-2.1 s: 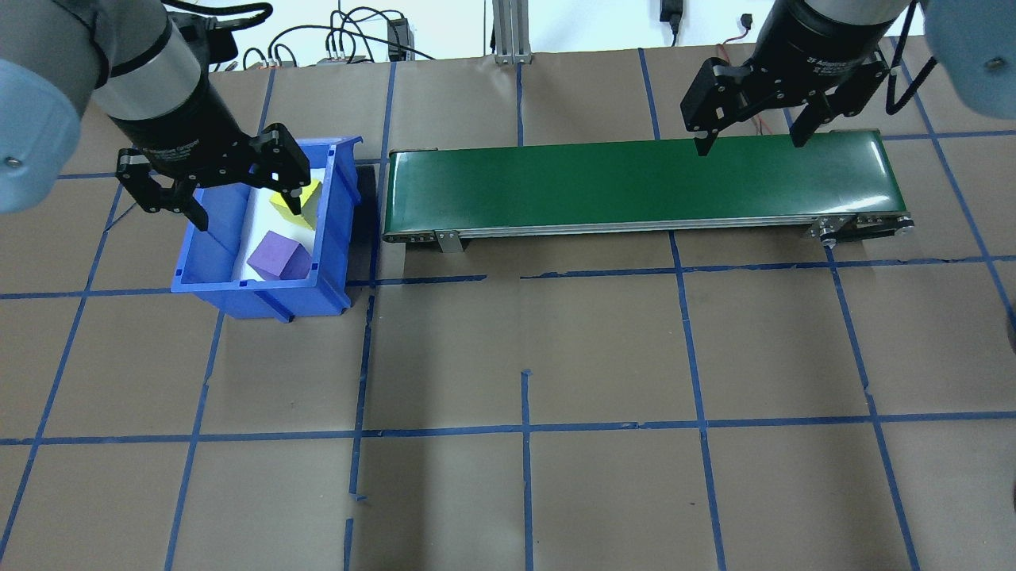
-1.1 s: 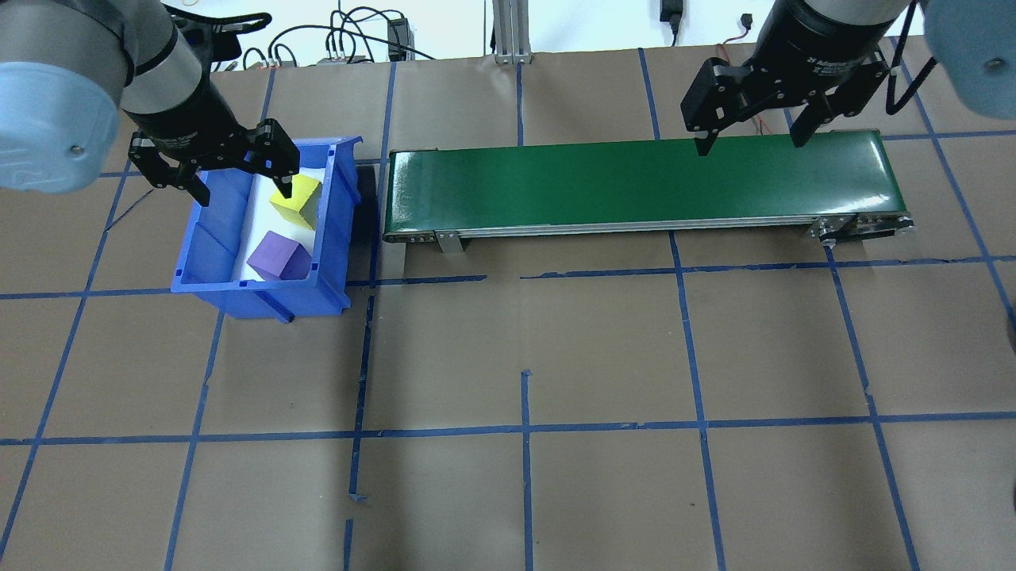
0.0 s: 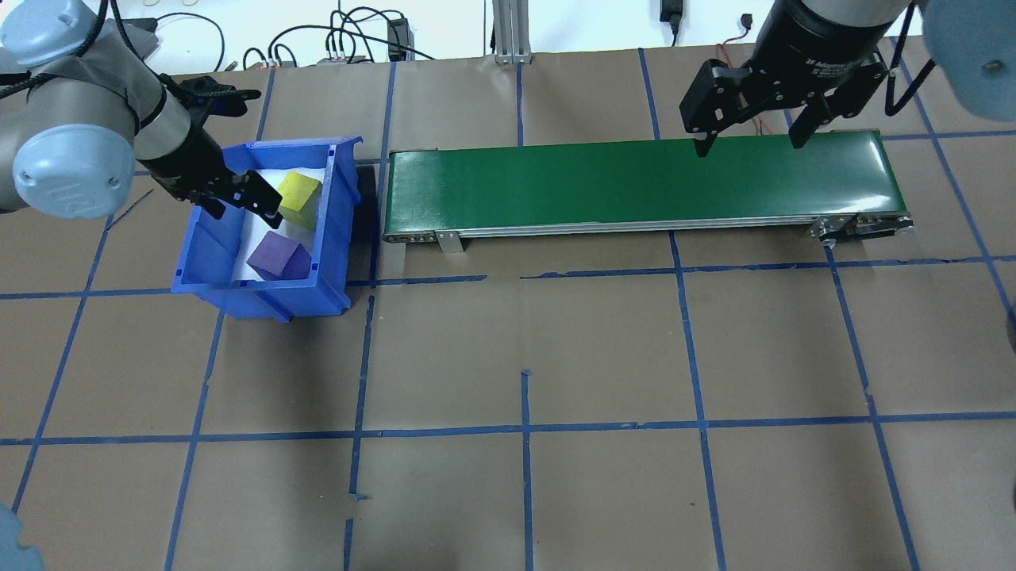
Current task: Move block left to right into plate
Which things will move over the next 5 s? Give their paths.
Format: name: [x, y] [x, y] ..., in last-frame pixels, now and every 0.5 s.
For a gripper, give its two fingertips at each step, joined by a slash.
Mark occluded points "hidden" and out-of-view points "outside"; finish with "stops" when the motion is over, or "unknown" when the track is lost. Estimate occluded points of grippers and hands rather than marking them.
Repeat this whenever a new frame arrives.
purple cube: [278, 257] [278, 257] [278, 257] [278, 257] [272, 243] [254, 189] [293, 128] [377, 127] [418, 155] [444, 167] [464, 166]
robot's left gripper: [224, 214]/[277, 224] [230, 225]/[279, 240] [239, 231]/[287, 244] [256, 255]/[298, 265] [274, 263]/[289, 267] [236, 186]/[254, 190] [285, 118]/[305, 118] [381, 126]/[405, 121] [386, 163]/[438, 149] [363, 160]/[419, 148] [266, 146]/[328, 145]

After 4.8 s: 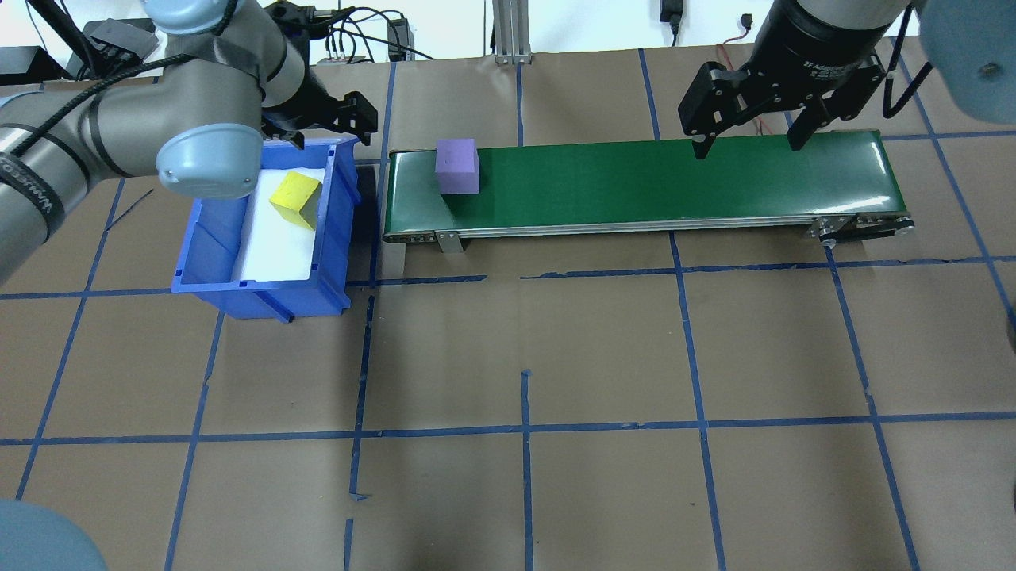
purple cube: [457, 167] [477, 165] [498, 164] [519, 163] [540, 163] [560, 162] [580, 161] [602, 160] [622, 160] [644, 159] [665, 157]
robot's left gripper: [301, 143]/[362, 140] [236, 155]/[296, 158] [243, 169]/[297, 180] [255, 174]/[302, 193] [262, 181]/[307, 201] [274, 191]/[317, 211] [266, 183]/[309, 203] [256, 186]/[299, 207] [259, 192]/[301, 212] stops
robot's right gripper: [700, 151]/[788, 143] [700, 151]/[789, 143] [700, 152]/[789, 144] [700, 154]/[789, 146] [702, 158]/[790, 150] [704, 158]/[792, 150] [704, 157]/[792, 150] [704, 157]/[792, 149] [706, 156]/[794, 149] [752, 143]/[835, 141] [767, 129]/[836, 129]

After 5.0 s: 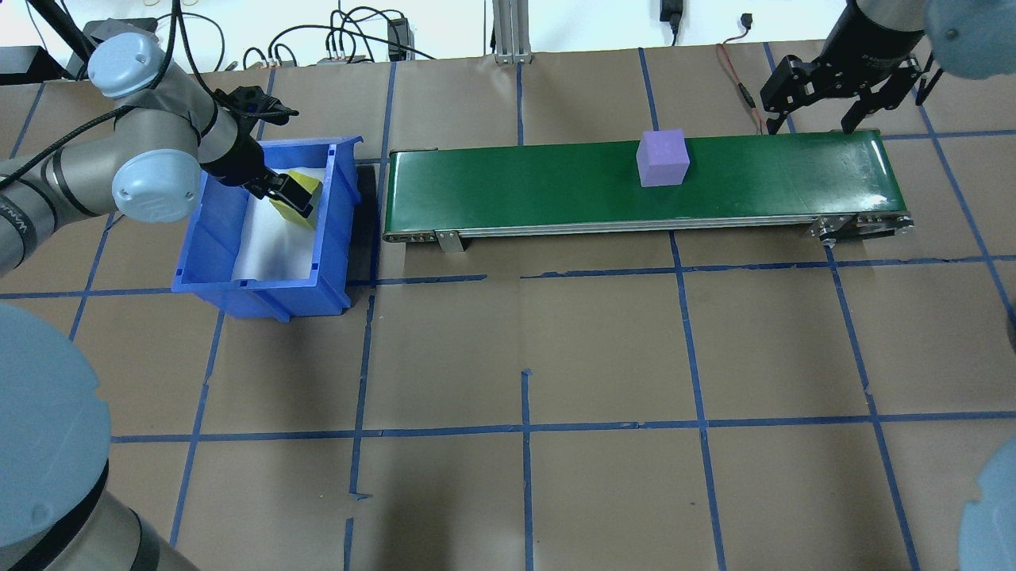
purple cube: [664, 157] [685, 157] [706, 156] [728, 155] [738, 154] [762, 152] [872, 146] hidden hidden hidden hidden
yellow cube: [295, 200] [292, 198] [288, 163] [283, 115] [353, 105] [412, 137] [423, 157] [440, 162] [460, 162] [481, 161] [502, 160]
robot's left gripper: [265, 195]/[306, 212] [277, 200]/[302, 211] [274, 190]/[300, 199] [259, 123]/[290, 128] [338, 118]/[367, 121] [389, 146]/[422, 149] [373, 158]/[424, 164] [340, 149]/[397, 156] [201, 175]/[274, 182] [143, 191]/[224, 193] [189, 181]/[268, 189]
robot's right gripper: [769, 130]/[839, 130] [737, 125]/[795, 128] [707, 119]/[759, 129] [701, 144]/[751, 154] [707, 145]/[751, 152] [748, 150]/[762, 151] [846, 128]/[861, 127] outside outside outside outside

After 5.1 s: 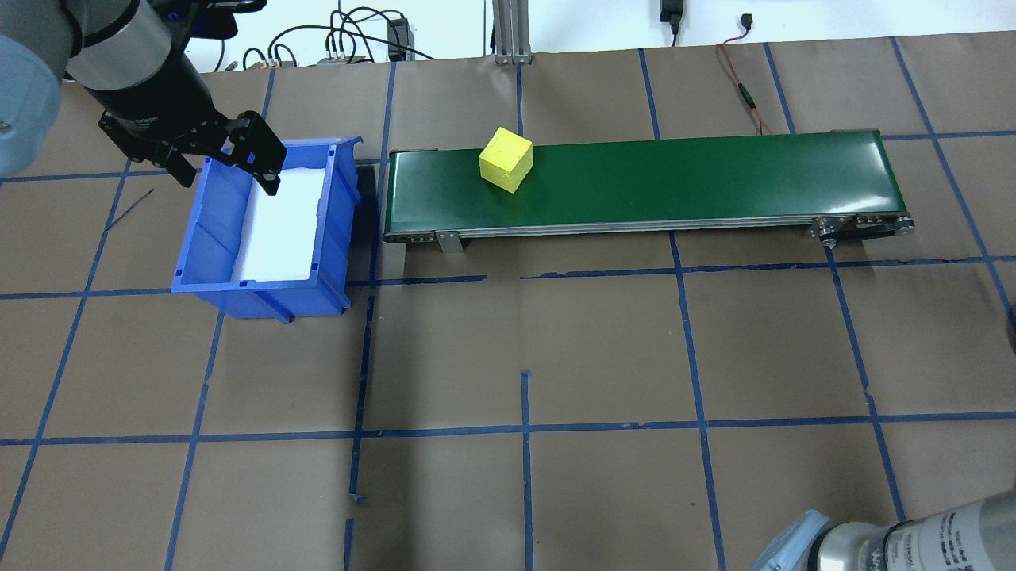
yellow cube: [506, 160] [527, 159] [548, 157] [567, 157] [587, 155] [608, 155] [627, 154] [647, 153] [669, 152] [687, 153] [704, 154]
robot's right gripper: outside [860, 171]/[918, 179] [726, 122]/[778, 136] [698, 115]/[748, 131] [695, 114]/[743, 136] [685, 112]/[732, 137] [682, 112]/[727, 139] [680, 115]/[725, 142] [679, 119]/[724, 146] [678, 127]/[723, 153] [685, 142]/[713, 158]

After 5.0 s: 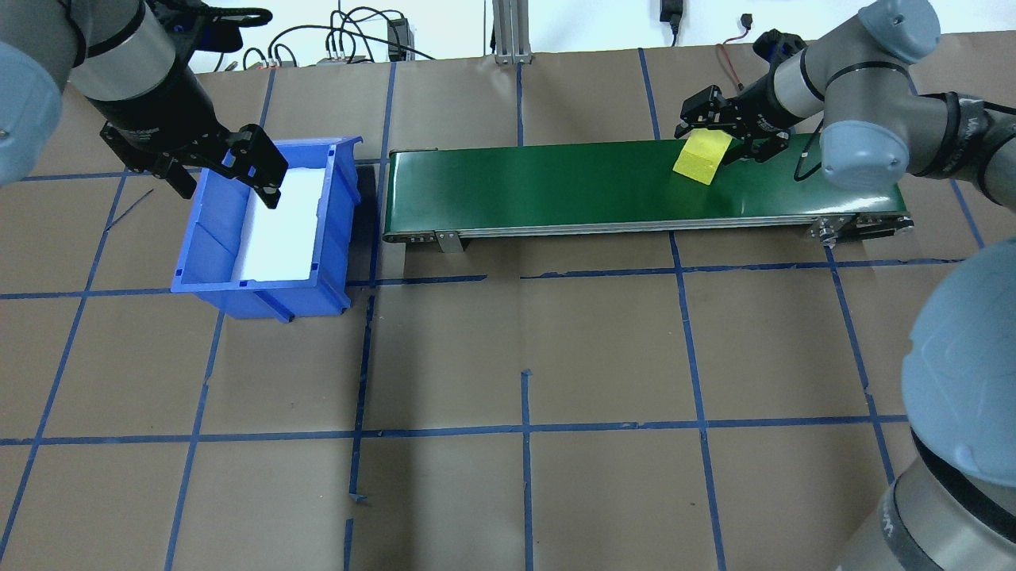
yellow cube: [702, 154] [757, 158] [899, 181] hidden hidden hidden hidden hidden hidden hidden hidden
robot's left gripper: [193, 192]/[272, 202] [195, 193]/[273, 202] [196, 193]/[274, 203] [197, 194]/[275, 204] [198, 195]/[276, 204] [198, 195]/[276, 205] [198, 194]/[276, 204] [198, 194]/[277, 204] [198, 195]/[277, 205] [199, 195]/[278, 205] [232, 208]/[308, 220]
robot's right gripper: [682, 140]/[715, 158] [737, 147]/[746, 150] [902, 179]/[916, 181] outside outside outside outside outside [835, 183]/[937, 195] [703, 176]/[801, 186] [690, 177]/[787, 185]

